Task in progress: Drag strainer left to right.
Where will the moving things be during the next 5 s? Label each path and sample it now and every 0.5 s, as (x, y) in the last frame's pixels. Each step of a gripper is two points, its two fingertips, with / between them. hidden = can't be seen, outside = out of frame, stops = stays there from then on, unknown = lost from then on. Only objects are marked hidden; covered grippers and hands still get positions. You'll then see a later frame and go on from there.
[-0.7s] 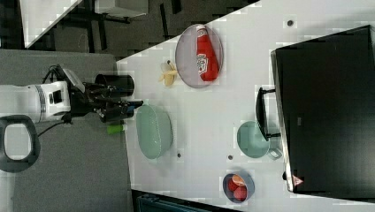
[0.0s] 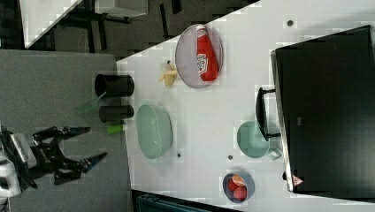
green oval strainer: (154, 131) (154, 131) (154, 131) (155, 132) (156, 133) (159, 131) (162, 128) (165, 125) (176, 121) (187, 120) (198, 120)
robot gripper: (91, 129)/(107, 153) (106, 130)/(118, 153) (121, 131)/(128, 152) (138, 130)/(142, 150) (155, 126)/(159, 147) (162, 123)/(166, 145) (165, 120)/(169, 143) (168, 117)/(172, 140) (181, 110)/(185, 136) (194, 109)/(198, 135) (207, 108)/(210, 135)

